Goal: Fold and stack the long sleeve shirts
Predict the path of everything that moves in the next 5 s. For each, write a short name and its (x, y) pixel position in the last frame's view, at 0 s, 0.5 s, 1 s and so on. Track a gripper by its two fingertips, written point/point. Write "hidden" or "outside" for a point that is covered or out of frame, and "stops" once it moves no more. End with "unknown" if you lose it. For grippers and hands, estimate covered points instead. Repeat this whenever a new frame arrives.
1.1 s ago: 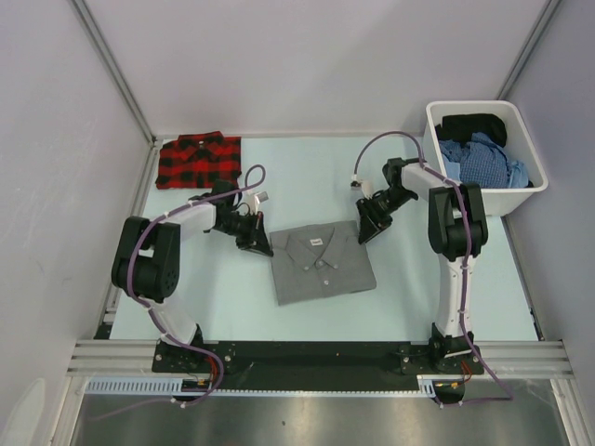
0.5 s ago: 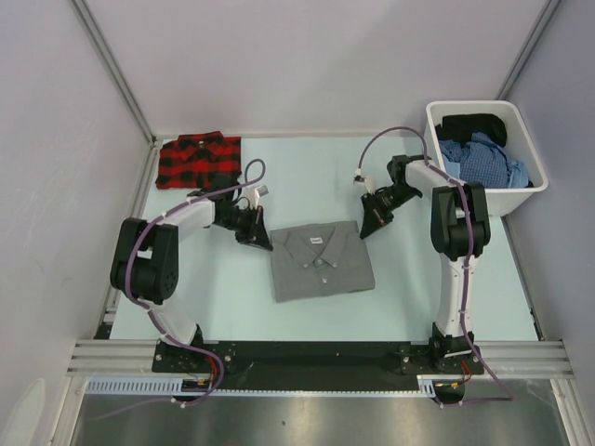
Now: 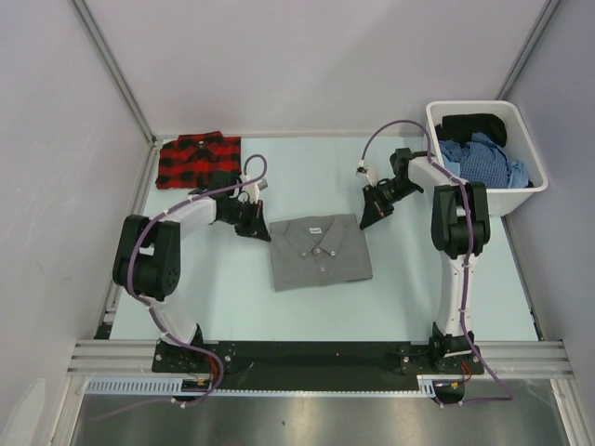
folded gray shirt: (320, 252) (321, 244) (321, 243) (321, 243) (321, 243) (321, 242) (323, 235) (323, 235) (318, 233) (284, 177) (236, 151)
robot's left gripper: (270, 239)/(270, 239) (269, 233)/(269, 233) (221, 186)/(247, 189) (222, 236)/(245, 229) (227, 243)/(249, 235) (239, 260)/(257, 249) (258, 252)/(270, 236) (280, 249)/(288, 232) (290, 226)/(290, 226) (265, 161)/(265, 161) (223, 135)/(223, 135)
robot's right gripper: (361, 227)/(361, 227) (363, 221)/(363, 221) (362, 203)/(367, 197) (295, 280)/(294, 270) (283, 287)/(282, 280) (282, 275)/(282, 275) (281, 252)/(281, 252) (280, 252)/(280, 252) (274, 242)/(274, 240) (309, 223)/(324, 200) (317, 233)/(333, 210)

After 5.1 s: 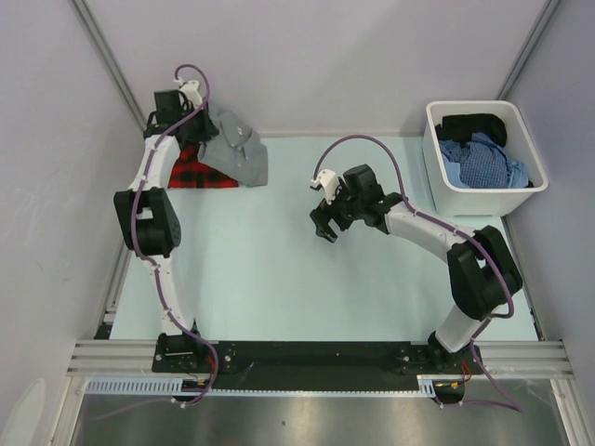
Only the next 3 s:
folded gray shirt: (231, 149) (226, 148) (220, 135) (211, 143) (204, 153) (201, 157) (198, 161)
robot's left gripper: (218, 132)/(218, 132) (214, 131)/(214, 131) (212, 121)/(212, 121) (196, 128)/(196, 128) (180, 139)/(180, 139) (168, 143)/(174, 144) (139, 142)/(166, 146)
robot's right gripper: (317, 233)/(333, 210) (319, 233)/(334, 210) (319, 233)/(334, 210) (319, 233)/(335, 209) (318, 233)/(333, 210) (317, 232)/(332, 207) (326, 224)/(343, 201)

